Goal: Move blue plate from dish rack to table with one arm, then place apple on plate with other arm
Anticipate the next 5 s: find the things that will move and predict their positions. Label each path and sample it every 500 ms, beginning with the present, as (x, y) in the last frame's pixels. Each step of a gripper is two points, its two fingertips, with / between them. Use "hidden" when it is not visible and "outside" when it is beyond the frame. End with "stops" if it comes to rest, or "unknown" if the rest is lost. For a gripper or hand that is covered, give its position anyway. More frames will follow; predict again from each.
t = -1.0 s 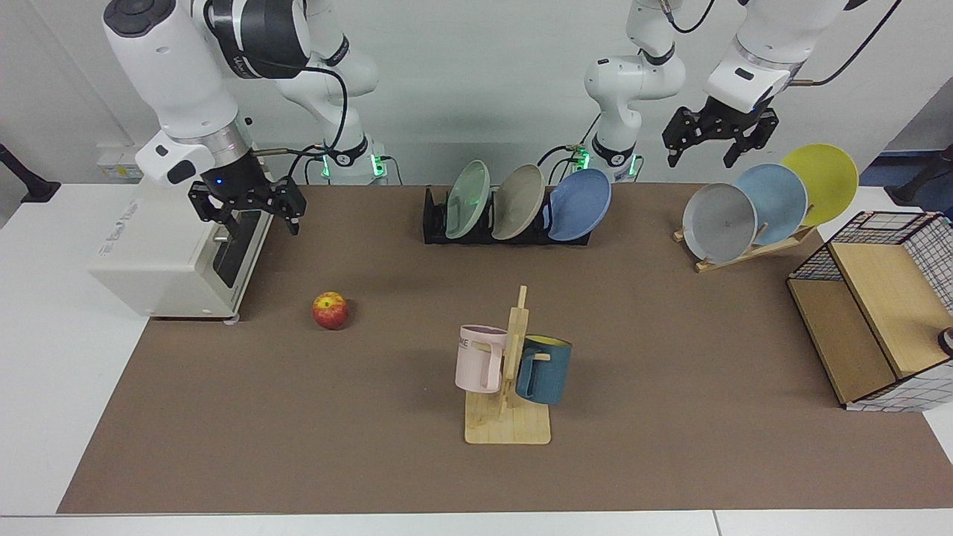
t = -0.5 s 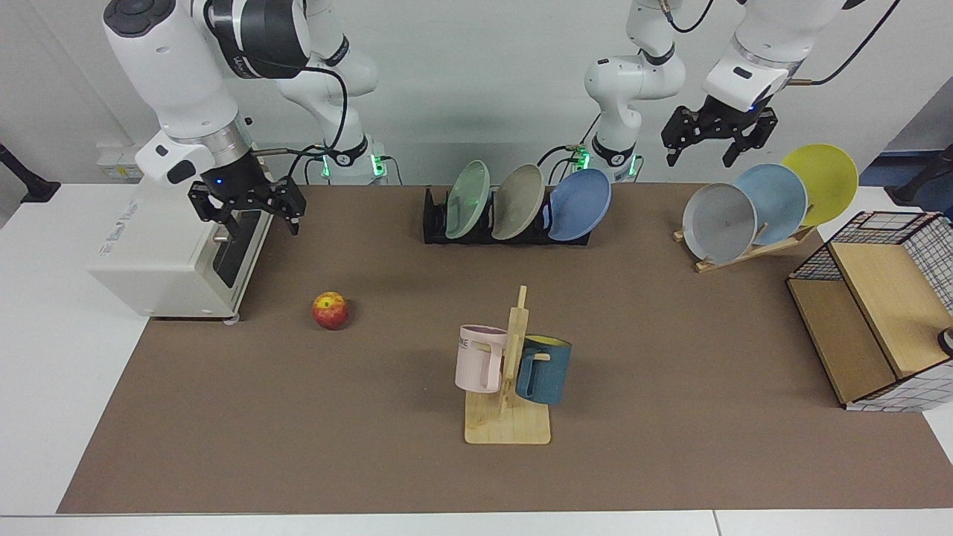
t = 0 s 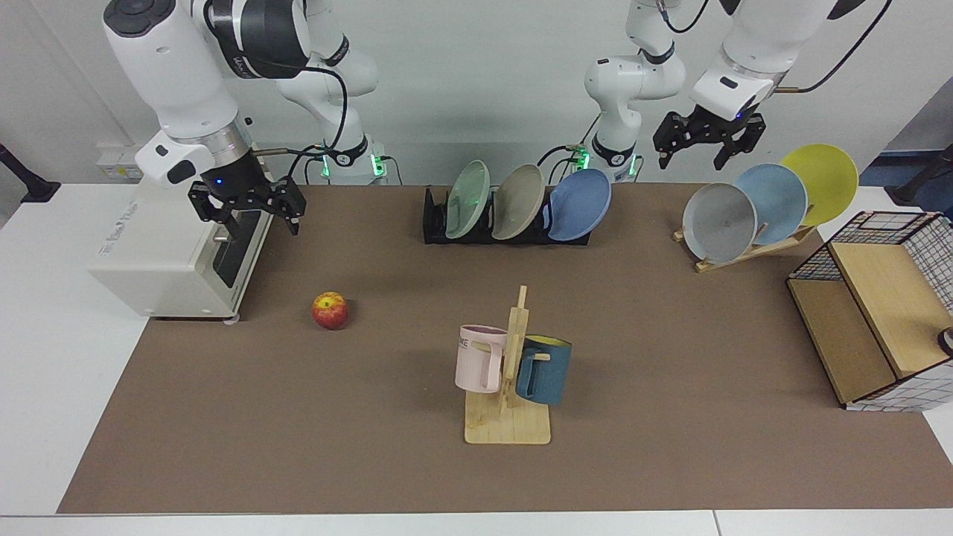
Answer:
blue plate: (578, 204) (578, 204) (578, 204) (578, 204) (579, 200) (591, 216) (576, 254) (526, 290) (499, 293) (490, 299) (490, 299)
red apple: (331, 310) (331, 310) (331, 310) (331, 310) (331, 310) (331, 310) (331, 310) (329, 308) (324, 299) (325, 283) (371, 276)
robot's left gripper: (663, 167)/(714, 168) (618, 189)/(662, 191) (592, 207)/(630, 209) (584, 202)/(610, 204) (594, 200)/(600, 200) (624, 203)/(630, 203) (608, 254)/(613, 255) (550, 294)/(555, 296) (528, 293)/(534, 295) (522, 291)/(539, 295) (568, 276)/(587, 280)
robot's right gripper: (240, 236)/(295, 233) (240, 236)/(295, 233) (240, 236)/(295, 233) (242, 236)/(296, 233) (271, 251)/(323, 246) (303, 298)/(349, 292) (312, 316)/(354, 312) (321, 323)/(351, 320) (314, 312)/(346, 309) (309, 297)/(344, 293) (356, 289)/(390, 284)

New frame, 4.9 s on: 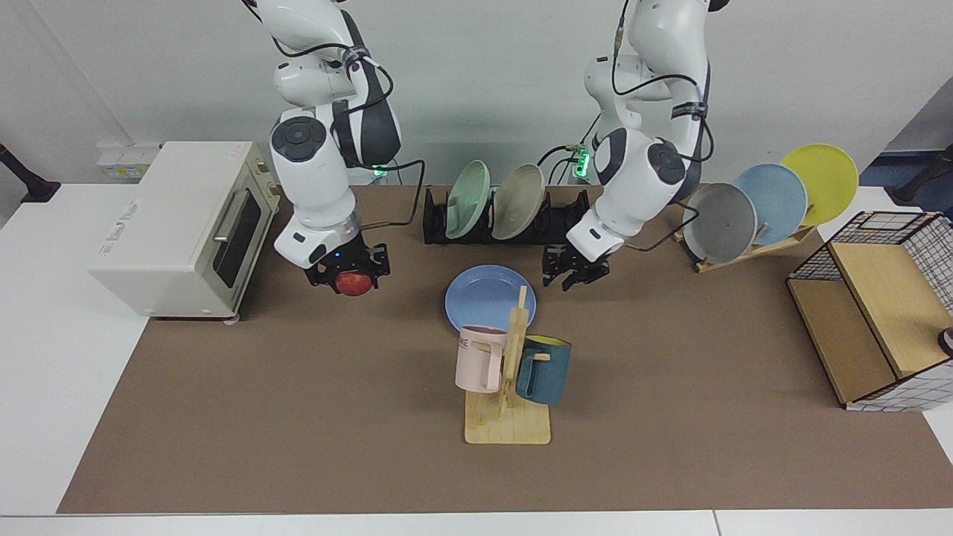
red apple: (353, 278) (427, 267) (480, 279) (487, 287) stops
robot's left gripper: (545, 284)/(562, 289) (627, 228)/(666, 233) (652, 189)/(703, 194) (665, 186)/(717, 190) (670, 187)/(721, 190) (674, 187)/(726, 190) stops
robot's right gripper: (341, 292)/(376, 287) (415, 279)/(449, 277) (467, 289)/(498, 290) (473, 298)/(502, 300) (471, 293)/(509, 296) (430, 296)/(474, 297) (325, 320)/(374, 311) (268, 292)/(320, 282) (241, 251)/(296, 241) (246, 252)/(300, 244) (248, 252)/(303, 244)

